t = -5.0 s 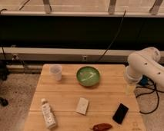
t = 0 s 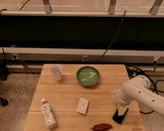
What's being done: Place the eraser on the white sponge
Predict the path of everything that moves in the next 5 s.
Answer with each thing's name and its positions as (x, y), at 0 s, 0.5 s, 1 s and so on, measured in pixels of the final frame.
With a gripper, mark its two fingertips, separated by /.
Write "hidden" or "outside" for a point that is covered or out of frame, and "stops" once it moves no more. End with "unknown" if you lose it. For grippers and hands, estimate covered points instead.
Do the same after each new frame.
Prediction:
robot's right gripper: (119, 114)/(111, 95) (119, 115)/(111, 95) (119, 115)/(111, 96) (119, 116)/(112, 97) (120, 116)/(112, 97) (122, 116)/(114, 98) (125, 117)/(116, 99) (126, 119)/(115, 101) (126, 120)/(113, 104) (122, 116)/(116, 109) (121, 115)/(117, 111)

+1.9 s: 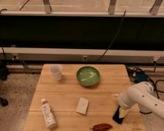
black rectangular eraser: (121, 113) (121, 113) (121, 113) (121, 113) (121, 113) (120, 113) (119, 112) (120, 111) stops
robot's right gripper: (120, 116)/(112, 97) (121, 116)/(113, 98) (124, 117)/(115, 98) (126, 118)/(115, 101) (126, 120)/(114, 104) (122, 117)/(115, 109) (121, 115)/(117, 111) (122, 113)/(118, 109) (121, 114)/(117, 110) (121, 113)/(117, 109) (120, 112)/(117, 108)

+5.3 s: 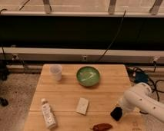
black rectangular eraser: (119, 110) (118, 109) (117, 108) (115, 107) (113, 105) (109, 104) (107, 104) (104, 103) (101, 103) (99, 102) (96, 101)
robot's right gripper: (120, 113)/(117, 109) (120, 111)/(116, 107) (118, 109)/(114, 105) (117, 108)/(113, 105) (115, 107)/(111, 103) (111, 106)/(108, 103) (108, 105)/(104, 102) (106, 105)/(102, 101) (103, 104)/(99, 100) (101, 103)/(97, 100) (98, 102)/(94, 99)

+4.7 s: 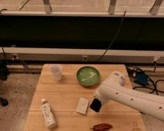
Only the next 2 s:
black rectangular eraser: (97, 102) (95, 101) (93, 101) (91, 101) (90, 101)
robot's right gripper: (100, 103)/(96, 99) (97, 102)/(93, 99) (95, 102)/(91, 99) (94, 102)/(89, 99) (92, 102)/(88, 99)

